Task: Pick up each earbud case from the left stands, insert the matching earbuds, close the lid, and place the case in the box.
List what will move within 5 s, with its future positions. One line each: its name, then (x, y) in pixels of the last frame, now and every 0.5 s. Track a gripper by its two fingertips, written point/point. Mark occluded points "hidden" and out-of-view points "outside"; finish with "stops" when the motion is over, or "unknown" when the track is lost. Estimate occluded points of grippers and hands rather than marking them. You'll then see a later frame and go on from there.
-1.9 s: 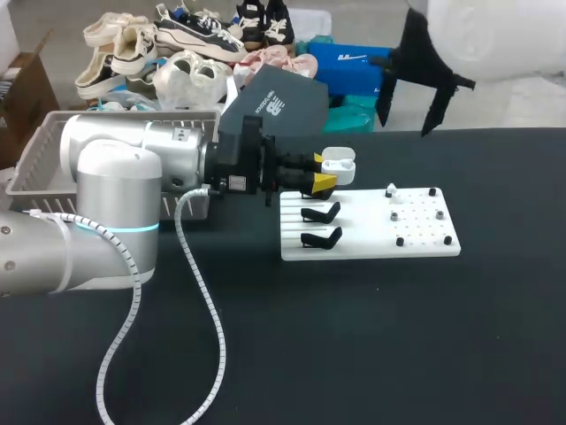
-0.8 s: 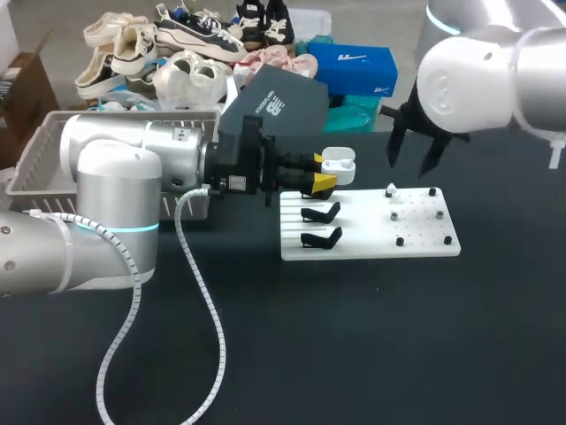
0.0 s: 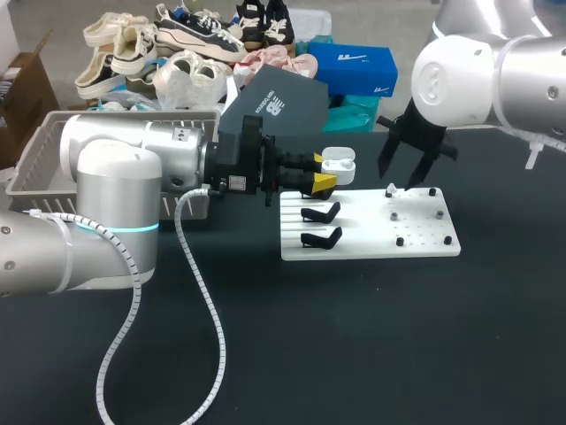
white earbud: (392, 190) (392, 190) (392, 190) (392, 190) (392, 190) (394, 183) (396, 174) (395, 164) (380, 151) (365, 139) (352, 136)
robot's right gripper: (385, 178)/(407, 188) (384, 183)/(404, 193) (384, 186)/(400, 195) (387, 188)/(400, 195) (387, 190)/(399, 197) (385, 189)/(396, 195) (389, 187)/(395, 191) (401, 160)/(408, 164) (411, 132)/(420, 136) (384, 113)/(393, 116) (341, 138)/(350, 140)

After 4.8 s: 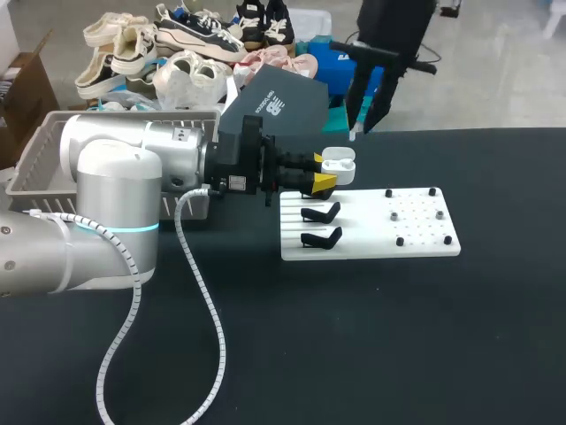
white earbud: (356, 131) (348, 143) (340, 153) (336, 154) (332, 155) (330, 157) (330, 159) (331, 160) stops
robot's right gripper: (354, 129)/(364, 131) (337, 150)/(347, 153) (332, 146)/(342, 148) (330, 151)/(340, 153) (330, 154)/(339, 156) (327, 155)/(336, 157) (328, 156)/(337, 159) (328, 159)/(337, 161) (328, 163)/(337, 165) (312, 156)/(350, 165) (309, 149)/(354, 161)

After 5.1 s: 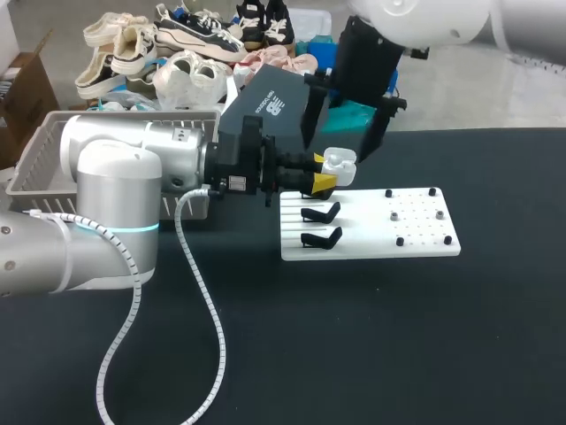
robot's right gripper: (310, 148)/(357, 160) (339, 159)/(393, 172) (349, 170)/(403, 185) (342, 169)/(395, 183) (342, 148)/(399, 164) (354, 134)/(408, 152) (350, 143)/(402, 161) (351, 153)/(404, 171) (347, 127)/(401, 150) (345, 138)/(404, 155) (345, 151)/(402, 170)

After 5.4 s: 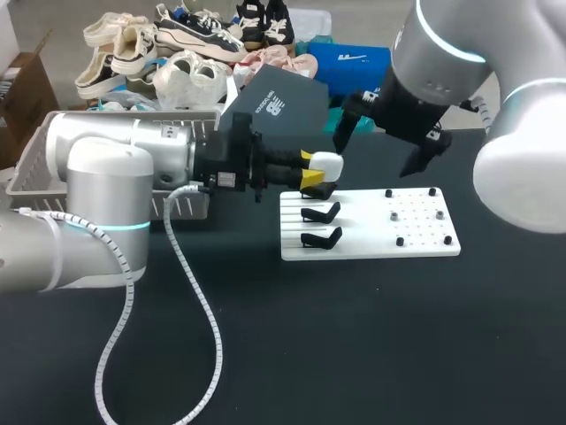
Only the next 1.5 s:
white earbud case: (325, 166) (258, 170) (210, 167) (161, 164)
robot's left gripper: (321, 166)/(322, 176) (254, 170)/(257, 179) (180, 169)/(187, 177) (153, 167)/(162, 172)

